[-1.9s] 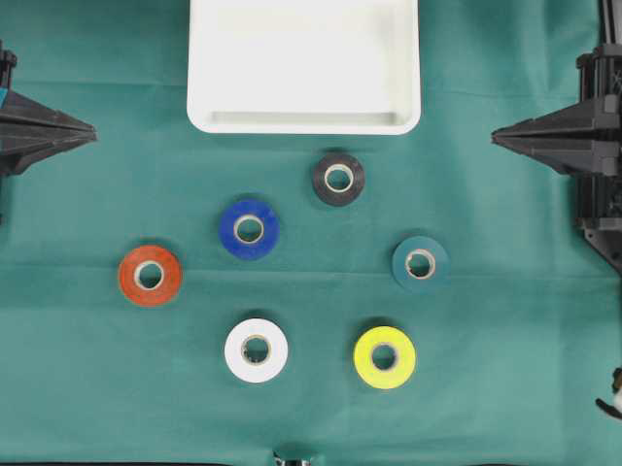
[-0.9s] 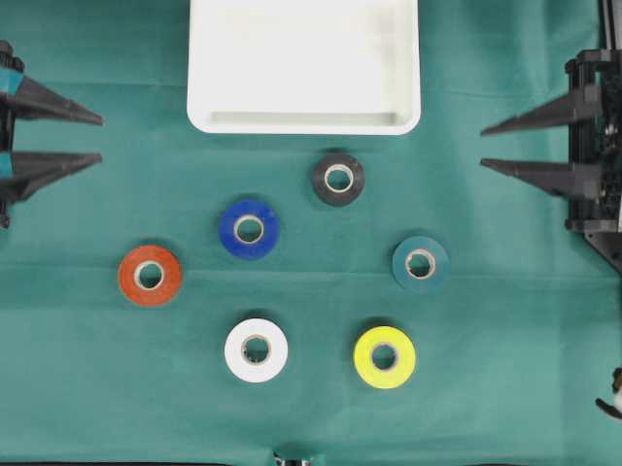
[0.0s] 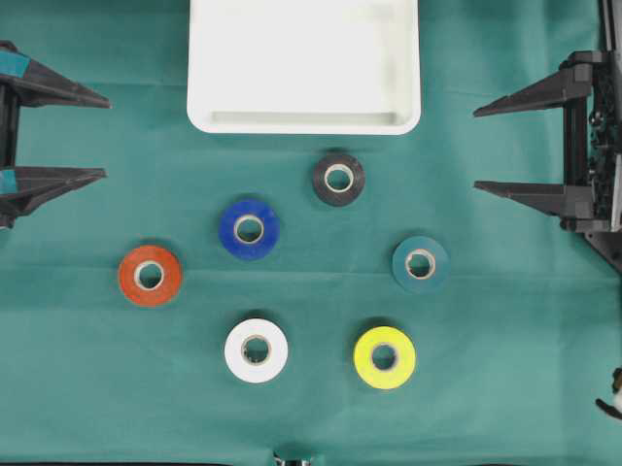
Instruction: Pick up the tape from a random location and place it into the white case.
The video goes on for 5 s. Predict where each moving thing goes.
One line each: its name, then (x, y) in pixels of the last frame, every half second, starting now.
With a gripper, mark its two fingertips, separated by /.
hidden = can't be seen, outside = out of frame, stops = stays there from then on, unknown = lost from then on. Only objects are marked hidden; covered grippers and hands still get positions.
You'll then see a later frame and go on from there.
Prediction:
robot's left gripper: (113, 99)/(105, 186) (193, 101)/(188, 188) (287, 103)/(284, 191) (338, 101)/(338, 187) (351, 105)/(352, 187) (362, 121)/(364, 197) (357, 123)/(359, 196) (359, 125)/(362, 198) (361, 125)/(363, 198) (358, 136)/(360, 206) (346, 157)/(349, 220)

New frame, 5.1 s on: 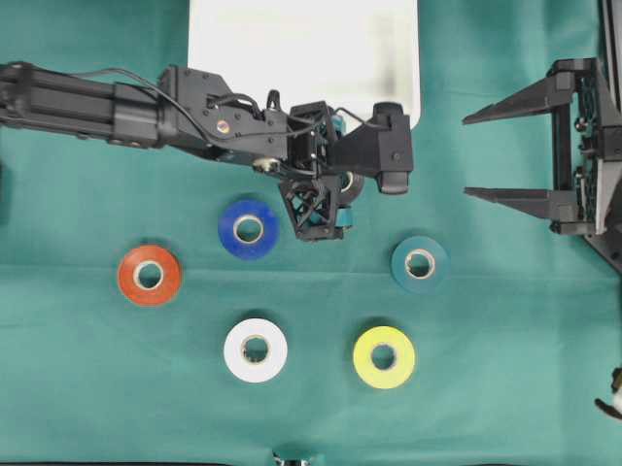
black tape roll: (338, 179) (338, 179) (338, 179) (338, 179) (336, 174) (335, 165) (334, 156) (338, 145) (345, 132) (341, 124) (341, 124)
robot's left gripper: (344, 159)/(347, 222) (337, 169)/(340, 228) (337, 170)/(339, 229) (336, 172)/(339, 228) (332, 190)/(332, 203) (331, 189)/(332, 202) (335, 174)/(335, 189) (344, 161)/(344, 177) (350, 143)/(349, 162) (344, 139)/(343, 159) (344, 139)/(344, 159)

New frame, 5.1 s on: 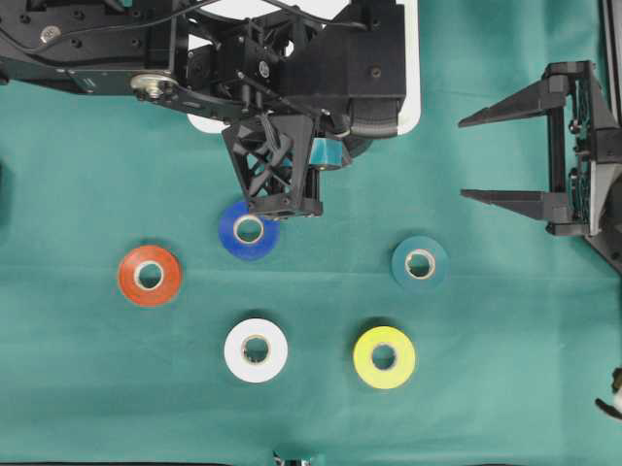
black tape roll: (341, 124) (325, 68) (308, 11) (305, 0) (307, 14) (301, 31) (295, 43) (293, 40) (296, 45) stops
robot's left gripper: (344, 138)/(344, 158) (324, 36)/(328, 54) outside/(318, 15) outside/(318, 15) (316, 25)/(321, 40) (307, 40)/(311, 53) (305, 59)/(309, 71) (303, 51)/(307, 63) (300, 30)/(318, 86) (299, 15)/(318, 74) outside/(314, 36)

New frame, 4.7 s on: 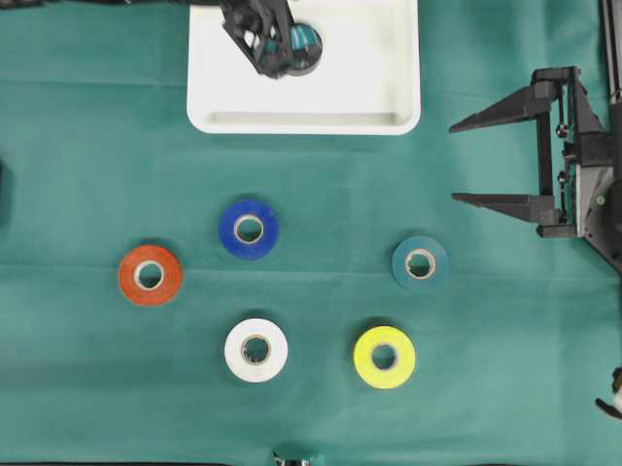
robot's left gripper: outside/(322, 53) outside/(315, 30) outside/(302, 19) outside/(302, 28) (310, 69)/(311, 152) (285, 93)/(282, 178) (173, 75)/(169, 166) (119, 96)/(115, 180) (112, 106)/(109, 186) stops
robot's right gripper: (458, 202)/(454, 124) (458, 202)/(454, 124) (458, 202)/(454, 124) (458, 202)/(454, 124) (458, 202)/(454, 124) (459, 202)/(455, 124) (461, 201)/(457, 122) (461, 201)/(457, 123) (461, 203)/(457, 126) (461, 205)/(457, 128) (470, 242)/(457, 166)

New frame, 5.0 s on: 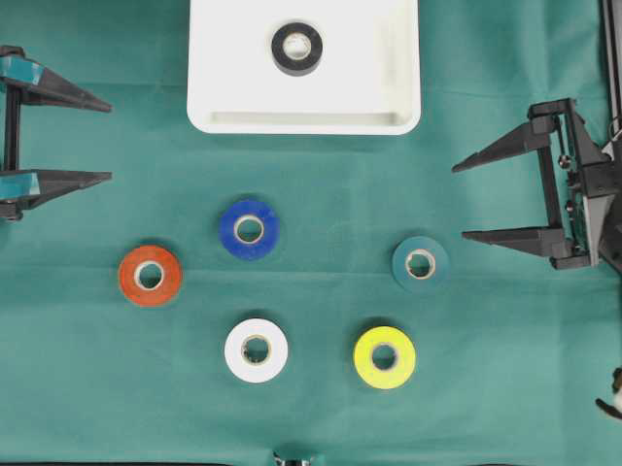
robot's right gripper: (470, 242)/(456, 165) (448, 259)/(432, 183) (364, 292)/(345, 215) (256, 346)/(233, 270) (230, 356)/(208, 280) (240, 341)/(224, 269) (253, 331)/(240, 261) (252, 331)/(239, 261) (255, 331)/(243, 265) (251, 338)/(241, 274) (253, 346)/(245, 286)

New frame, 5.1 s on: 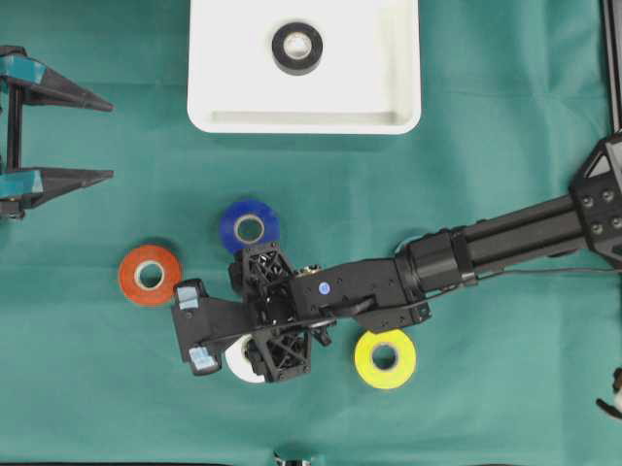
white tape roll: (256, 350) (256, 350) (256, 349) (257, 346) (258, 343) (258, 333) (263, 330) (268, 326) (275, 316) stops
robot's right gripper: (253, 346)/(245, 286) (253, 347)/(245, 287) (251, 339)/(245, 296) (250, 336)/(245, 299) (250, 333)/(245, 301) (249, 326)/(245, 301) (256, 320)/(252, 291) (265, 313)/(261, 283) (269, 301)/(265, 269) stops

